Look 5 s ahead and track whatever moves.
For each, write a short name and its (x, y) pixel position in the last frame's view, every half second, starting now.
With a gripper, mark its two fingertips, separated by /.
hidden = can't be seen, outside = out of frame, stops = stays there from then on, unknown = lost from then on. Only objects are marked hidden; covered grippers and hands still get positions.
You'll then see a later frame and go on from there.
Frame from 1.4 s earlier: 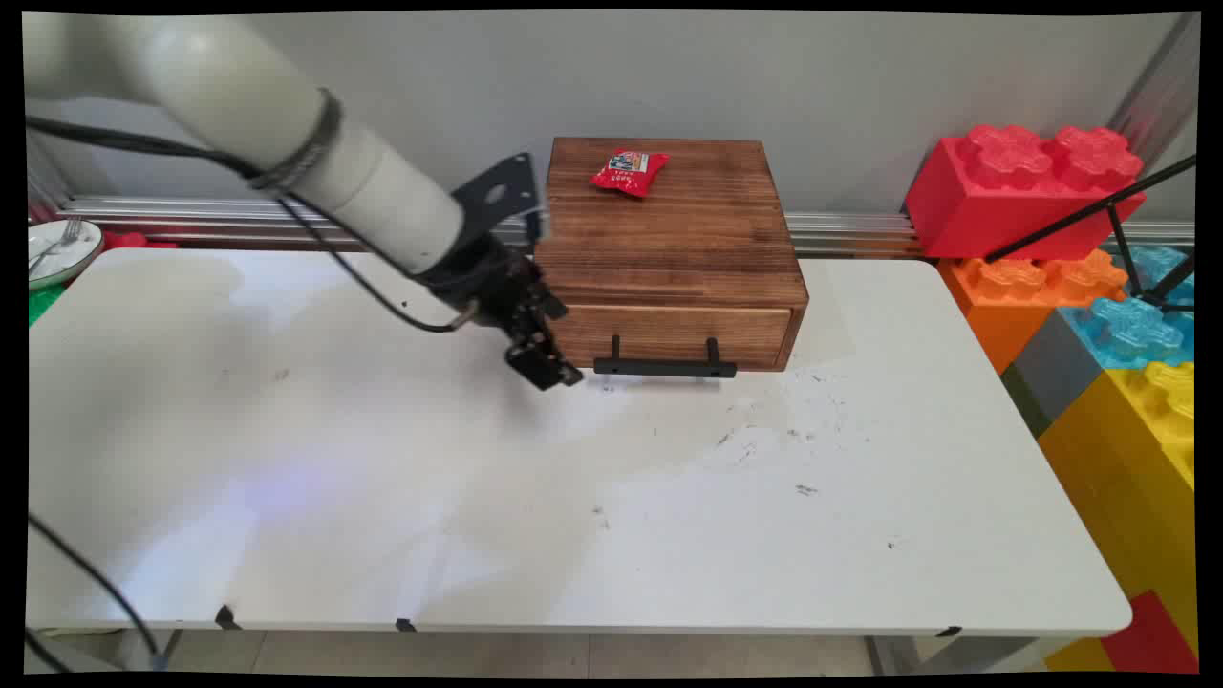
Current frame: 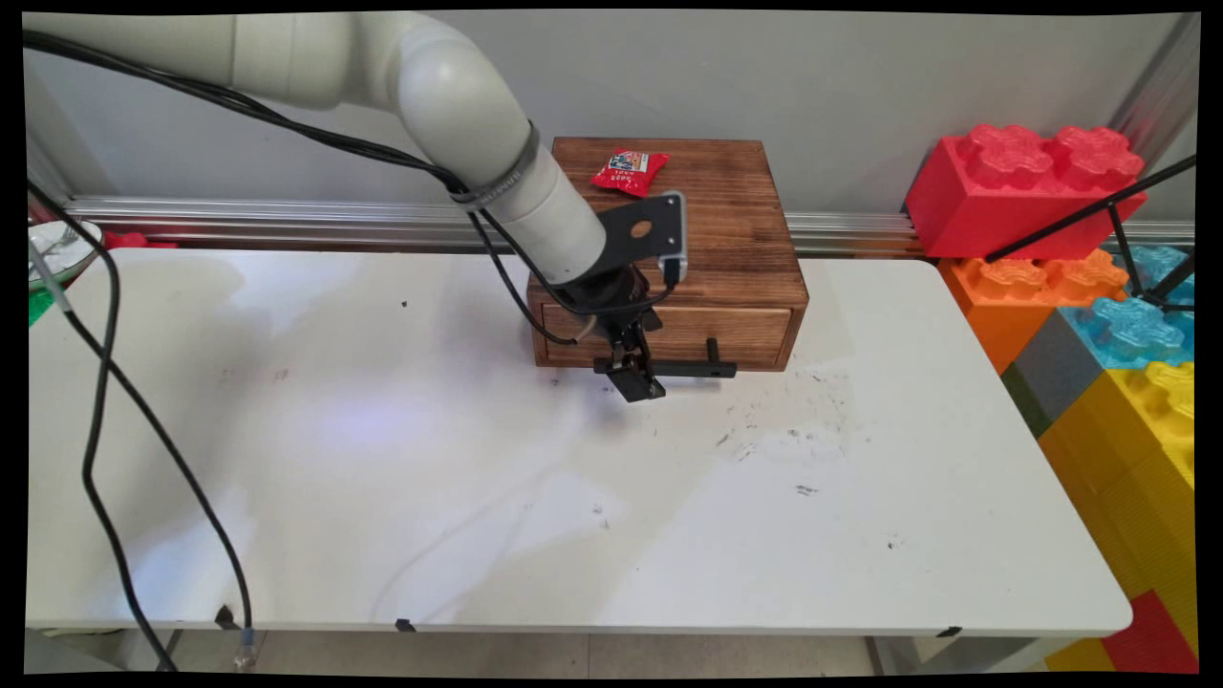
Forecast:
wooden drawer with black handle: (663, 273) (663, 273) (663, 273) (663, 273) (663, 273) (663, 273) (664, 280) (665, 293) (667, 306) (669, 324) (671, 342)
blue box: hidden hidden hidden hidden hidden hidden hidden hidden (633, 317) (633, 338) (634, 355)
black robot gripper: (657, 394)/(646, 327) (663, 404)/(654, 337) (667, 413)/(657, 346) (670, 420)/(659, 354) (673, 427)/(661, 362) (675, 433)/(663, 368) (680, 448)/(666, 381) (687, 470)/(671, 401) (694, 493)/(676, 420) (702, 528)/(682, 451) (705, 560)/(686, 478)

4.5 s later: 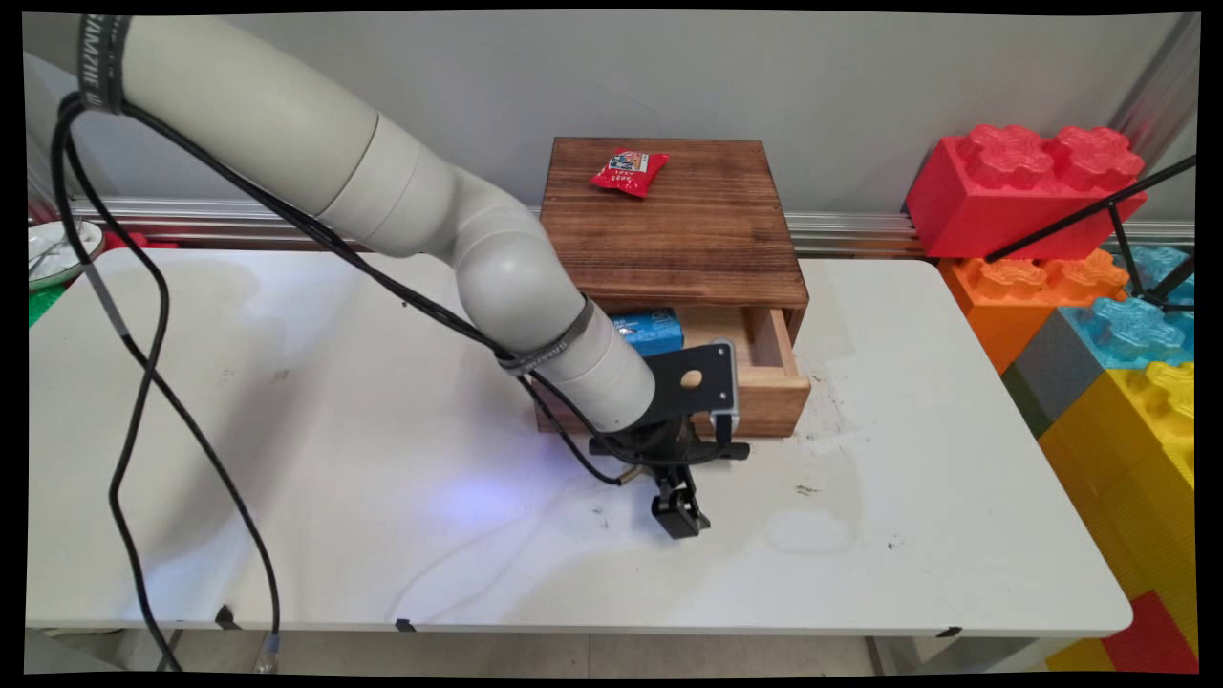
wooden drawer with black handle: (669, 323) (671, 341) (671, 355) (673, 363) (673, 374) (674, 382) (674, 391) (676, 401) (676, 410) (677, 415) (678, 420)
blue box: (633, 336) (634, 354) (634, 370) (634, 379) (634, 389) (634, 398) (633, 408) (633, 418) (633, 425) (633, 430) (633, 435)
orange and green snack packet: hidden (678, 289) (679, 301) (680, 309) (680, 316) (681, 323) (682, 330) (682, 336) (684, 341) stops
black robot gripper: (701, 526)/(682, 449) (705, 558)/(686, 476) (701, 585)/(682, 499) (703, 598)/(683, 512) (709, 616)/(688, 527) (711, 631)/(689, 540) (713, 646)/(690, 553) (711, 662)/(688, 567) (709, 678)/(686, 581) (708, 683)/(685, 589) (708, 685)/(685, 597)

